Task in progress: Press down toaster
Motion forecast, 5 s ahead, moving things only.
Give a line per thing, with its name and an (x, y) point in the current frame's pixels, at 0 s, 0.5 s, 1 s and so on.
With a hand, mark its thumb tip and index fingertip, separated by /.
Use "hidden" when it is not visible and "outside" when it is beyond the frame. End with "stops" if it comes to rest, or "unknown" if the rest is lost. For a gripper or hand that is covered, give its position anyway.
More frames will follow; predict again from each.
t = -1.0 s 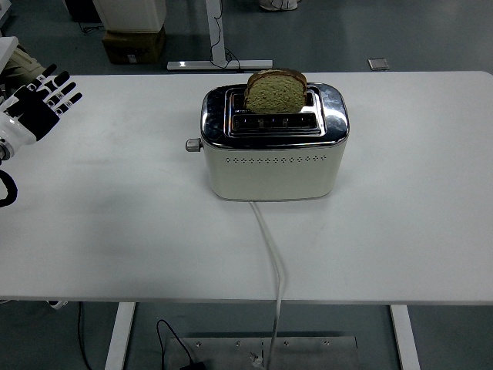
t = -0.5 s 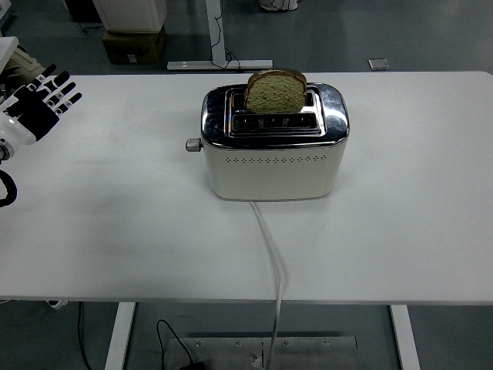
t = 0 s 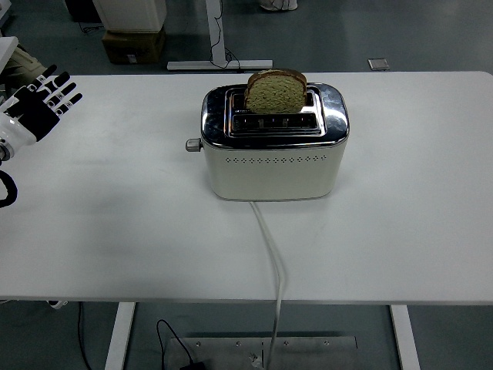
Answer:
slice of bread: (276, 96) (276, 96) (276, 96) (276, 96) (276, 96) (276, 96) (276, 96) (276, 97) (277, 102) (277, 107) (276, 113)
silver toaster lever: (193, 145) (193, 145) (193, 145) (193, 145) (193, 145) (193, 145) (193, 145) (194, 146) (195, 149) (197, 153) (197, 158)
black and white robot hand: (66, 73)/(55, 66) (81, 57)/(71, 47) (117, 77)/(111, 39) (139, 133)/(159, 75) (132, 175)/(166, 116) (140, 189)/(176, 134) (151, 194)/(186, 141) (159, 194)/(193, 142) (164, 198)/(196, 146) (166, 202)/(198, 151) (167, 207)/(197, 157)

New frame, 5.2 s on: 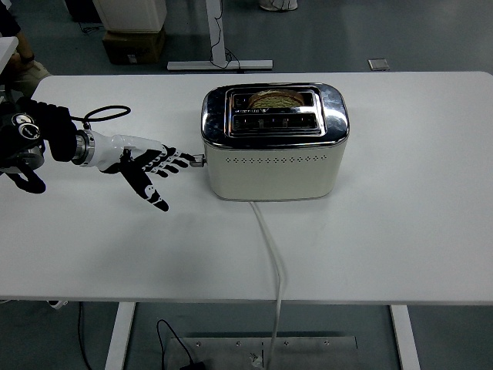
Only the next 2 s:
slice of bread: (276, 115) (282, 102) (281, 96) stops
silver toaster lever: (197, 160) (194, 149) stops
black and white robot hand: (167, 210)/(196, 160) (165, 220)/(190, 172) (132, 181)/(154, 128) (113, 77)/(124, 29) (100, 2)/(89, 0)

